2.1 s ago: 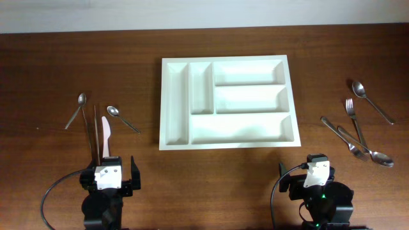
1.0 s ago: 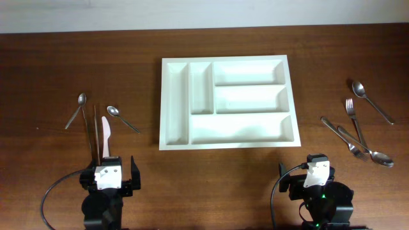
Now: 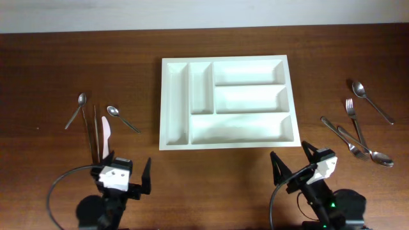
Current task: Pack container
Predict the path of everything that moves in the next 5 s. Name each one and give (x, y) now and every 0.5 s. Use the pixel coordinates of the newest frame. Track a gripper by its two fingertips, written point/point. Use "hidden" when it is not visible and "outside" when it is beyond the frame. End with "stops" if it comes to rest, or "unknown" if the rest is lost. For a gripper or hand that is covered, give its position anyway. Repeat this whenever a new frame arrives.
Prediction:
silver fork: (356, 123) (356, 123) (356, 123) (356, 123) (356, 123) (356, 123) (356, 123) (347, 118) (308, 78) (272, 62) (248, 79)
silver fork: (345, 140) (345, 140) (345, 140) (345, 140) (345, 140) (345, 140) (343, 140) (335, 139) stops
large silver spoon: (368, 149) (368, 149) (368, 149) (368, 149) (368, 149) (368, 149) (368, 149) (368, 150) (379, 152) (385, 153) (385, 153)
robot's left gripper: (114, 151)/(148, 158) (95, 104)/(134, 111) (96, 74)/(133, 80) (89, 84)/(125, 88) stops
robot's right gripper: (273, 152)/(302, 142) (296, 125)/(332, 120) (329, 100)/(367, 107) (348, 100)/(373, 119) (355, 94)/(380, 99) (349, 118)/(370, 121) (348, 122)/(361, 125) (357, 123)/(357, 123) (342, 50)/(343, 50) (257, 42)/(257, 42) (248, 68)/(251, 58)

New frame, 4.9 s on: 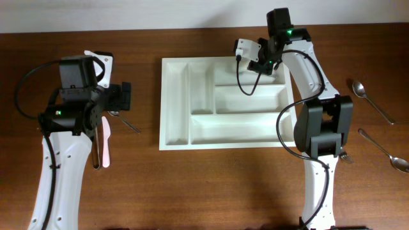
silver fork: (332, 138) (332, 138) (332, 138) (332, 138) (334, 137) (336, 136) (338, 125) (273, 73) (255, 76) (248, 78) (248, 78)
robot's right gripper: (249, 68)/(250, 59) (279, 64)/(294, 55) (363, 96)/(383, 99) (333, 140)/(348, 143) (331, 139)/(342, 140) (334, 141)/(335, 141) (343, 135)/(344, 135) (267, 72)/(268, 71) (242, 76)/(242, 76) (263, 68)/(276, 55) (368, 74)/(385, 83)

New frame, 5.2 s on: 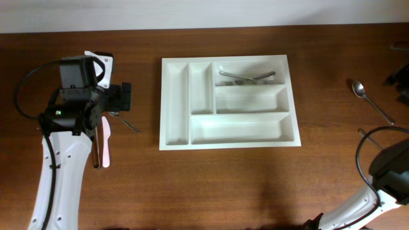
large silver spoon: (371, 101) (371, 101) (371, 101) (371, 101) (370, 109) (347, 77) (266, 83) (247, 94) (248, 103) stops
robot's right gripper: (384, 83)/(397, 97) (379, 82)/(398, 94) (376, 84)/(398, 81) (362, 99)/(378, 97) (368, 109)/(368, 109) (350, 81)/(350, 81) (249, 81)/(249, 81) (241, 105)/(243, 89) (244, 66)/(268, 61) (329, 72)/(350, 98) (390, 96)/(404, 125)

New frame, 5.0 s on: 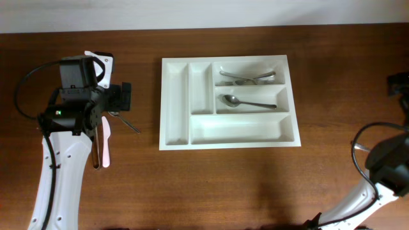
large silver spoon: (383, 156) (383, 156) (383, 156) (383, 156) (382, 158) (380, 161) (367, 144) (305, 71) (243, 86) (247, 97) (247, 99)
robot's left gripper: (89, 86)/(125, 89) (89, 86)/(125, 89) (89, 86)/(125, 89) (89, 86)/(125, 89) (89, 86)/(125, 89) (89, 86)/(125, 89) (89, 86)/(125, 89) (89, 86)/(125, 89) (89, 86)/(125, 89) (89, 86)/(125, 89) (102, 85)/(136, 89)
robot's right gripper: (390, 96)/(404, 125) outside (401, 137)/(405, 167) (383, 138)/(384, 166) (379, 147)/(378, 166) (379, 165)/(380, 170) (366, 150)/(366, 150) (281, 67)/(281, 67) (245, 92)/(245, 92) (252, 111)/(261, 90) (331, 33)/(362, 38)

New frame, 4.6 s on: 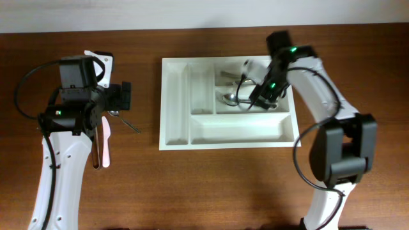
metal tongs: (93, 138) (93, 138) (93, 138) (93, 138) (92, 138) (87, 124) (122, 90) (212, 113) (233, 127) stops
robot's left gripper: (89, 85)/(125, 88) (101, 85)/(135, 88) (63, 106)/(95, 96) (70, 132)/(91, 122) (80, 135)/(92, 131) (85, 134)/(85, 134) (118, 71)/(118, 71) (228, 100)/(228, 100) (237, 108)/(239, 128) (161, 45)/(183, 74) (68, 83)/(100, 85)
robot's right gripper: (255, 104)/(269, 82) (348, 37)/(376, 50) (346, 60)/(369, 79) (341, 64)/(363, 83) (340, 65)/(363, 85) (340, 66)/(362, 86) stops

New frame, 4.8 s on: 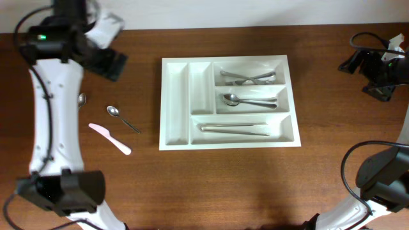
small silver teaspoon: (77, 110) (77, 110) (77, 110) (77, 110) (77, 110) (77, 110) (76, 111) (75, 113) hidden (171, 96) (177, 102)
robot's left gripper: (84, 55)/(118, 69) (71, 96)/(100, 94) (74, 102)/(101, 99) (69, 104)/(86, 101) (78, 103)/(95, 102) (77, 102)/(92, 101) (81, 99)/(84, 99) (83, 91)/(83, 91) (165, 59)/(165, 59) (171, 82)/(179, 79) (119, 76)/(149, 68)

